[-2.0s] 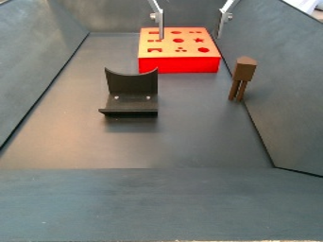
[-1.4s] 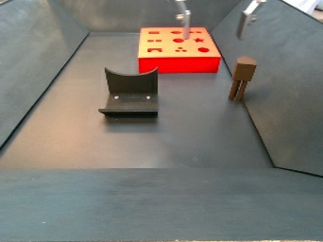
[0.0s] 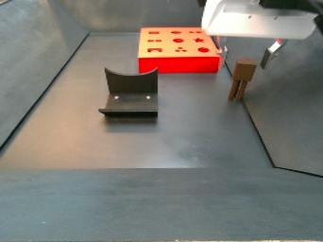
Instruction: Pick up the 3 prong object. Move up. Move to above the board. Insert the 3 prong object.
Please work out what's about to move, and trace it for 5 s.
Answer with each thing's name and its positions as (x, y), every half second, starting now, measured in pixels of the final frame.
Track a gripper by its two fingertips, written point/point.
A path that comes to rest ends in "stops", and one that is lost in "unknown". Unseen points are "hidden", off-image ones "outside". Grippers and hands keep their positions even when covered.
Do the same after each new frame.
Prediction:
brown three-prong peg: (242, 77) (234, 77) (234, 77) (234, 74) (241, 58) (259, 39) (271, 17) (276, 3) (275, 2) hidden hidden
gripper: (223, 66)/(260, 67) (225, 75)/(241, 75) (225, 75)/(241, 75) (224, 74)/(240, 74) (229, 55)/(246, 56) (248, 35)/(266, 37) (261, 10)/(280, 13) outside outside outside outside

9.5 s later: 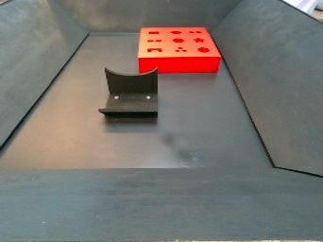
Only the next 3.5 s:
brown three-prong peg: hidden hidden hidden (180, 19) (182, 23) (183, 27) (183, 29) (182, 34)
gripper: outside outside (171, 9)/(185, 8) (172, 17)/(186, 16) (175, 20)/(189, 19) (177, 28)/(190, 26) (174, 28)/(188, 27) (176, 32)/(188, 31)

